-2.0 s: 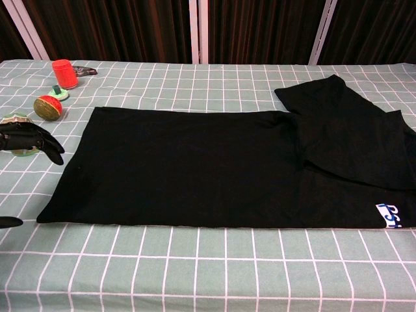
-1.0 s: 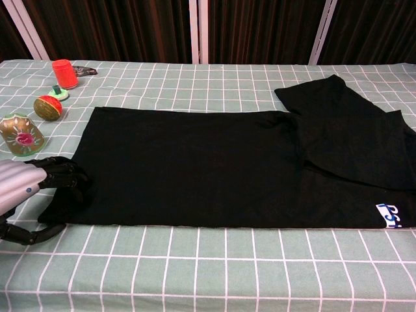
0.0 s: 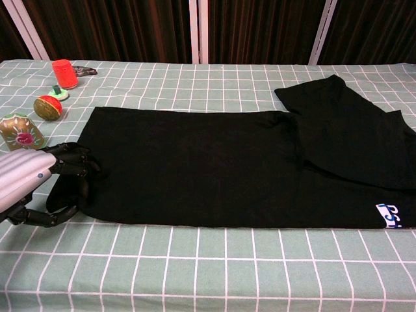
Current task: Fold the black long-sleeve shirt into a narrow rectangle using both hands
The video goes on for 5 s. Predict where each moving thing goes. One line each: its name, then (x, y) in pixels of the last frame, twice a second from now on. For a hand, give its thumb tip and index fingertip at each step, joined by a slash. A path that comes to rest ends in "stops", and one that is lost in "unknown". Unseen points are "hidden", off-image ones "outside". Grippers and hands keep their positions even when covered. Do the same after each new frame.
black shirt: (245, 163) (246, 162) (221, 171) (224, 194) (224, 200) stops
left robot hand: (77, 207)/(84, 198) (70, 197)/(75, 187) (24, 213)/(30, 202) (0, 238)/(7, 226) (0, 244)/(6, 233) outside outside outside outside outside outside
right robot hand: outside outside outside outside outside outside (344, 100)/(328, 83) (297, 108)/(287, 97) (299, 107)/(295, 100) (302, 103)/(301, 96) (317, 120)/(313, 112)

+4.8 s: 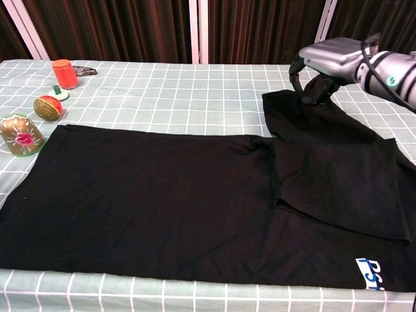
left robot hand: outside outside outside outside outside outside outside outside (3, 166)/(44, 113) (12, 183)/(55, 127) (24, 184)/(68, 129)
right robot hand: (303, 100)/(300, 92) (337, 150)/(332, 141) (369, 167)/(350, 137) (361, 154)/(330, 112) (324, 165)/(312, 156) (350, 164)/(343, 159) (389, 193)/(381, 185) outside outside outside outside

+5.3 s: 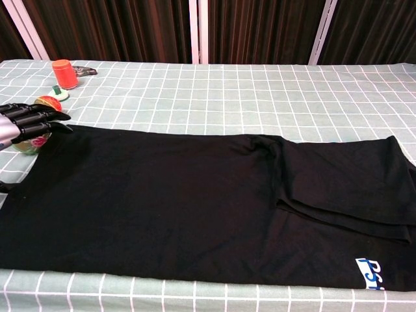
black shirt: (218, 207) (219, 207) (220, 207) (221, 207) (222, 208) (215, 205) (182, 190) (143, 180) (176, 170) (211, 184) (220, 190)
gold and green painted doll: (32, 134) (46, 132) (58, 128) (63, 127) (66, 127) (76, 123) (116, 105) (155, 99) (173, 98) stops
left robot hand: (23, 187)/(72, 131) (31, 189)/(90, 133) (39, 186)/(95, 134) (47, 180)/(92, 141) (49, 170)/(77, 152) (40, 149)/(63, 133) (16, 111)/(38, 96) outside (107, 55)/(137, 43) (226, 105)/(250, 88) (268, 132)/(286, 117)

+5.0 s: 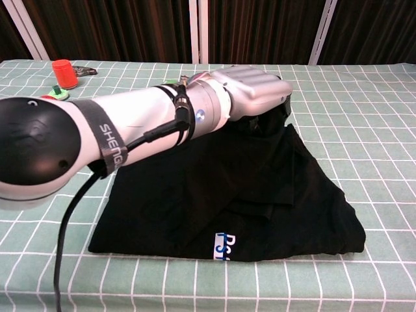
black shirt: (220, 190) (225, 190) (228, 184) (226, 189) (226, 189) (226, 189) (228, 189) (229, 189) stops
left robot hand: (268, 132)/(286, 117) (289, 138)/(307, 123) (243, 111)/(276, 37) (74, 130)/(103, 56) (35, 150)/(63, 74) (39, 155)/(66, 79) (47, 157)/(72, 82) (46, 158)/(74, 84) (42, 159)/(72, 88) (40, 165)/(69, 96) (52, 166)/(83, 102)
right robot hand: outside outside outside (351, 106)/(337, 89) (262, 143)/(232, 140) (268, 168)/(236, 159) (338, 206)/(295, 185) (369, 204)/(318, 183) (363, 186)/(313, 172) (353, 228)/(303, 214) (401, 261)/(339, 237)

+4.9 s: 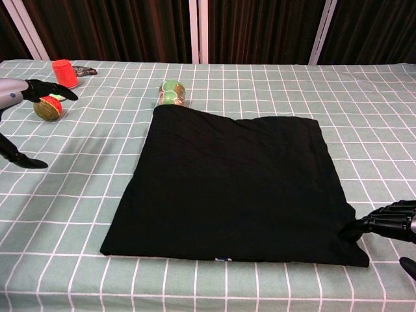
black shirt: (231, 190) (232, 190) (233, 189) (237, 188) (236, 187) (216, 183) (144, 170) (132, 157) (165, 170) (174, 176) (178, 173)
left robot hand: (47, 166)/(77, 99) (72, 168)/(107, 114) (126, 191)/(165, 141) (148, 190)/(186, 149) (142, 180)/(166, 145) (127, 161)/(145, 149) (57, 141)/(86, 113) (72, 109)/(108, 77) (162, 125)/(208, 92) (208, 143)/(237, 108) (209, 153)/(245, 84)

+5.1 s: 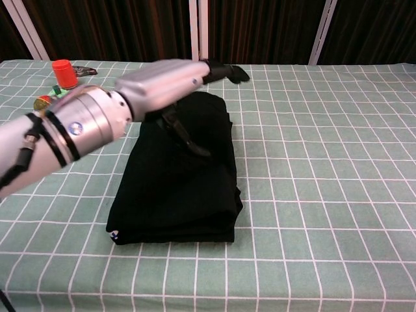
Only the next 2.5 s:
black shirt: (179, 173) (179, 173) (179, 173) (181, 175) (182, 176) (185, 179)
left robot hand: (209, 155)/(247, 79) (73, 116)/(86, 47) (25, 139)/(34, 73) (24, 142)/(33, 76) (23, 141)/(31, 76) (25, 145)/(33, 81)
right robot hand: outside (383, 97)/(327, 96) (200, 115)/(174, 117) (209, 138)/(183, 137) (238, 191)/(199, 183) (254, 236)/(207, 224)

